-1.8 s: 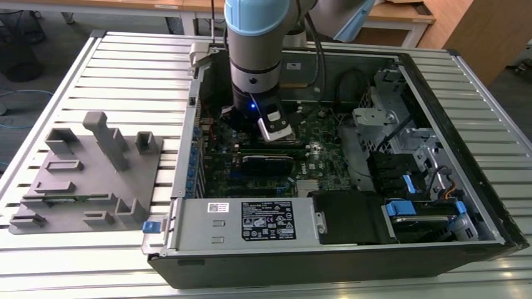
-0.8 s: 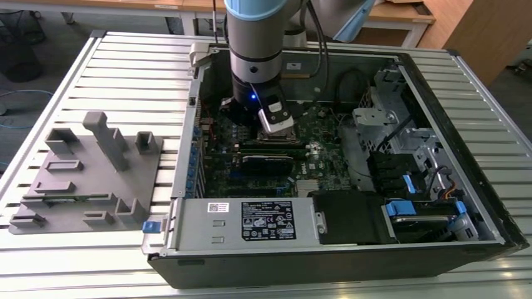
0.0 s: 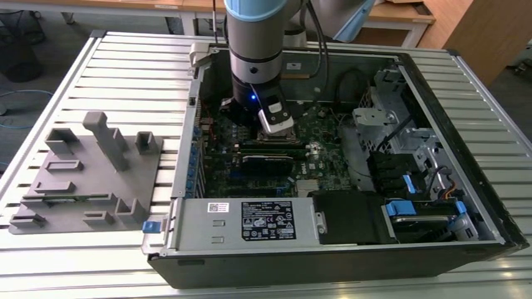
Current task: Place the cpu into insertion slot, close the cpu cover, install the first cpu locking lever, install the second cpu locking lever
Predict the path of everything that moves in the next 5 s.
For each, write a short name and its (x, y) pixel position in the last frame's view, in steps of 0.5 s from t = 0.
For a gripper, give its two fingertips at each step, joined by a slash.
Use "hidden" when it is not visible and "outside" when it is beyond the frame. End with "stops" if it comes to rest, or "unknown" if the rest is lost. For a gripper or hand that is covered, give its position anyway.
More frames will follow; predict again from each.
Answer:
gripper: (256, 143)/(256, 143) (256, 138)/(256, 138) (256, 134)/(256, 134) (257, 130)/(257, 130) (257, 129)/(257, 129) (262, 129)/(262, 129) (269, 129)/(269, 129) (272, 130)/(272, 130) (272, 133)/(272, 133) (272, 136)/(272, 136) (271, 138)/(271, 138)

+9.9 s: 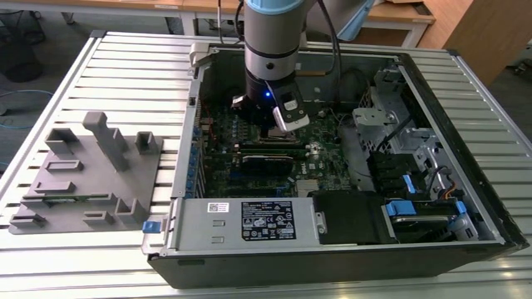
gripper: (266, 142)/(266, 142) (265, 143)/(265, 143) (265, 144)/(265, 144) (263, 145)/(263, 145) (260, 147)/(259, 147) stops

